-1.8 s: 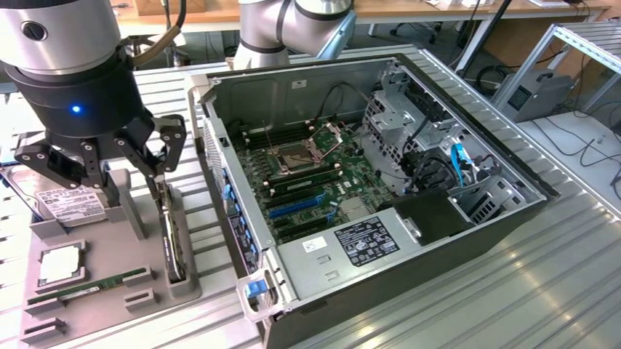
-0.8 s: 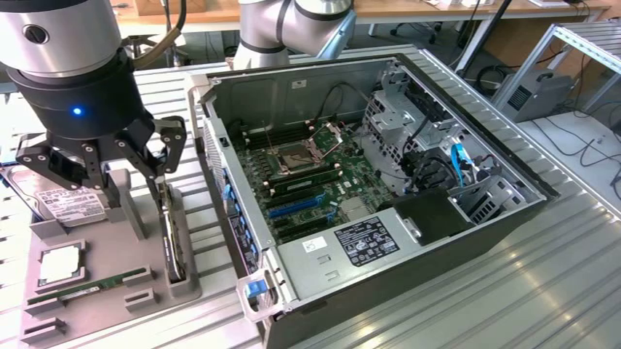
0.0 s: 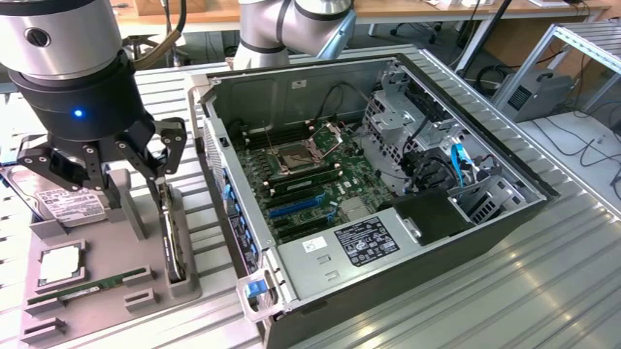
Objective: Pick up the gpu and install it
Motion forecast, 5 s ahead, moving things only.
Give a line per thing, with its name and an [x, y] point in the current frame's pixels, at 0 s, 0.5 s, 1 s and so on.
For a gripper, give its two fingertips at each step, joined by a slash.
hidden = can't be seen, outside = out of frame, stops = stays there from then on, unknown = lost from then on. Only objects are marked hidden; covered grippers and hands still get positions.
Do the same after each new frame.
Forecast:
gripper: [157, 194]/[120, 202] [157, 195]/[120, 202] [157, 195]/[120, 203] [157, 196]/[121, 203] [157, 197]/[121, 204] [158, 197]/[121, 204] [158, 198]/[122, 205] [158, 198]/[122, 205] [159, 200]/[123, 208] [160, 203]/[125, 211] [161, 205]/[126, 213]

